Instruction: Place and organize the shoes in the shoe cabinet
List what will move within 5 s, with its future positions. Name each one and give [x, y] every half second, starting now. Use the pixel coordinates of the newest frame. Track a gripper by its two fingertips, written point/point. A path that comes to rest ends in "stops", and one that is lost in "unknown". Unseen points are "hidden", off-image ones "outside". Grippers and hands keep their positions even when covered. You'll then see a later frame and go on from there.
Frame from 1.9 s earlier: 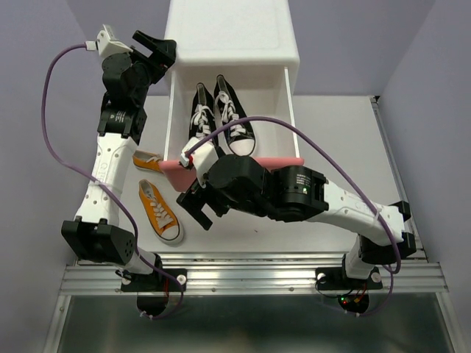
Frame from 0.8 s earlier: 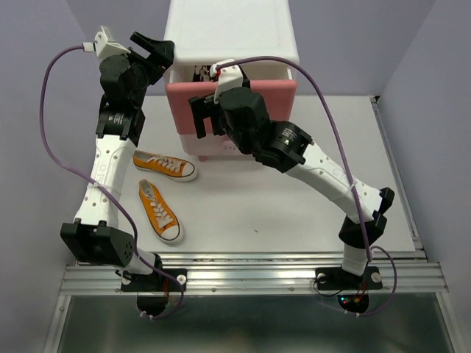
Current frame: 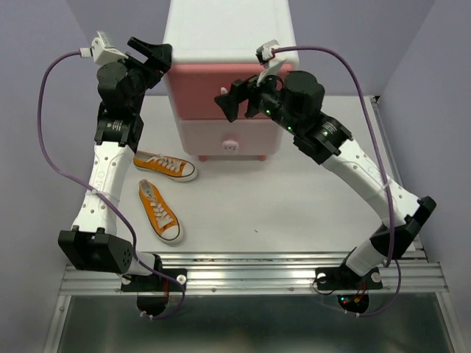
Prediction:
light pink drawer: [230, 138] [230, 138] [230, 138] [230, 145] [229, 164] [232, 173] stops
robot's left gripper: [153, 67]/[170, 49] [153, 65]/[171, 48] [154, 65]/[172, 49] [154, 65]/[172, 49] [156, 67]/[173, 50] [157, 68]/[173, 50] [158, 67]/[174, 48] [155, 63]/[173, 44] [141, 60]/[159, 38] [116, 108]/[131, 84] [139, 203]/[154, 180]
robot's right gripper: [214, 99]/[239, 83] [233, 159]/[258, 151] [219, 144]/[245, 145] [222, 142]/[238, 144] [218, 205]/[235, 203] [222, 225]/[240, 225] [200, 241]/[228, 231] [232, 142]/[260, 145] [278, 123]/[303, 135] [297, 121]/[322, 135] [294, 126]/[320, 138]

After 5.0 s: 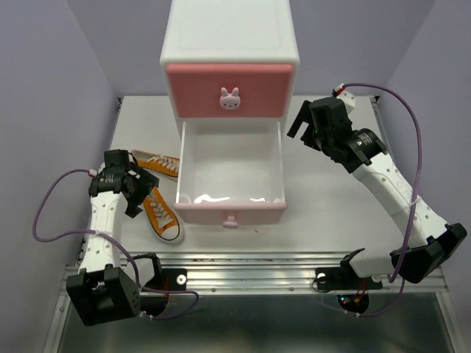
orange sneaker: [160, 212] [160, 212] [152, 211] [130, 156] [152, 139] [187, 150] [204, 162] [209, 169] [210, 171] stops
robot's left gripper: [141, 208]/[156, 186] [147, 213]/[159, 198] [144, 202]/[144, 202] [121, 150]/[121, 149] [141, 132]/[141, 132] [186, 146]/[186, 146] [200, 157]/[200, 157] [207, 167]/[207, 167] [209, 168]/[211, 168] [203, 159]/[227, 150] [173, 158]/[197, 144]
robot's right gripper: [294, 126]/[320, 138] [294, 127]/[321, 138] [297, 119]/[324, 130] [297, 118]/[325, 129] [300, 121]/[327, 132] [300, 125]/[327, 136] [302, 128]/[329, 138] [303, 133]/[330, 143] [305, 137]/[332, 148] [309, 135]/[337, 147] [314, 134]/[342, 145]

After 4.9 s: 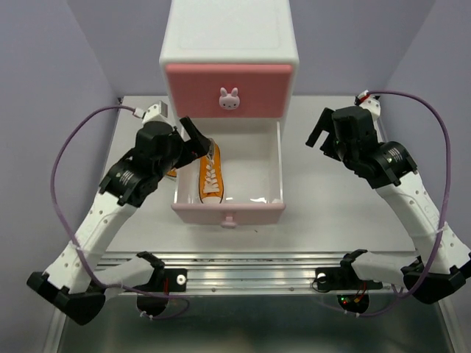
orange sneaker: [165, 165] [165, 165] [165, 165] [165, 165] [152, 153] [152, 144] [197, 156] [230, 163] [240, 163] [237, 168] [235, 171]
robot's left gripper: [185, 152]/[209, 141] [154, 172]/[173, 150] [149, 167]/[164, 145] [154, 173]/[168, 155] [157, 164]/[158, 163] [132, 131]/[134, 129] [194, 156]/[195, 155] [220, 159]/[222, 158] [235, 164]/[238, 163] [228, 168]/[230, 167] [229, 171]/[232, 171]
robot's right gripper: [313, 134]/[341, 146] [308, 135]/[336, 146] [306, 133]/[334, 145] [313, 132]/[342, 143] [320, 134]/[349, 147] [318, 139]/[346, 152] [313, 141]/[340, 153] [316, 141]/[344, 154] [317, 144]/[344, 157] [317, 148]/[344, 160] [317, 149]/[345, 160]

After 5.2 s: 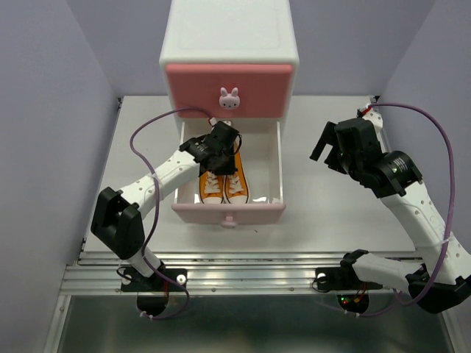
robot's left gripper: [230, 171]/[232, 171] [229, 170]/[232, 170] [229, 170]/[232, 170] [229, 168]/[232, 169] [229, 169]/[234, 169] [223, 159]/[239, 160] [196, 150]/[225, 145] [190, 178]/[216, 172] [203, 172]/[230, 170] [262, 219]/[292, 228] [214, 260]/[243, 259]
robot's right gripper: [317, 149]/[345, 160] [317, 149]/[345, 160] [316, 153]/[344, 164] [316, 153]/[343, 164] [316, 153]/[343, 165] [316, 152]/[343, 164] [300, 81]/[329, 89] [254, 21]/[282, 19] [246, 37]/[273, 33] [252, 43]/[281, 38] [253, 43]/[281, 38]

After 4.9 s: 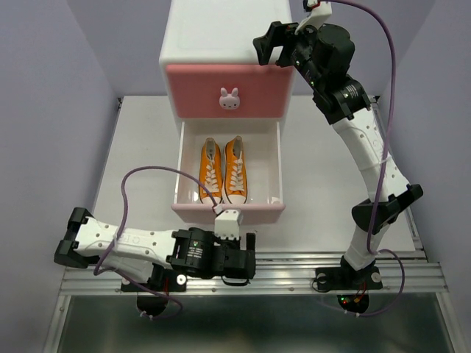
light pink drawer: [229, 172] [229, 172] [229, 172] [230, 171] [230, 167] [229, 156] [230, 138] stops
orange sneaker: [211, 172] [211, 172] [211, 171] [211, 169] [211, 165] [211, 157] hidden hidden hidden hidden hidden
orange sneaker: [235, 171] [235, 171] [235, 170] [236, 168] [236, 164] [236, 155] hidden hidden hidden hidden hidden
robot's left gripper: [223, 260]/[253, 262] [212, 247]/[239, 239] [210, 222]/[235, 214] [219, 215]/[237, 212] [220, 209]/[239, 209] [220, 186]/[238, 182] [221, 145]/[236, 138] [219, 142]/[235, 136] [167, 121]/[190, 98] [126, 133]/[147, 109] [133, 146]/[154, 123]
robot's right gripper: [253, 43]/[281, 38] [253, 43]/[282, 38] [253, 43]/[281, 38] [253, 42]/[282, 37] [253, 42]/[282, 37] [254, 41]/[283, 37] [254, 41]/[283, 37] [256, 42]/[285, 38] [269, 18]/[299, 23] [358, 16]/[384, 36] [339, 103]/[365, 119]

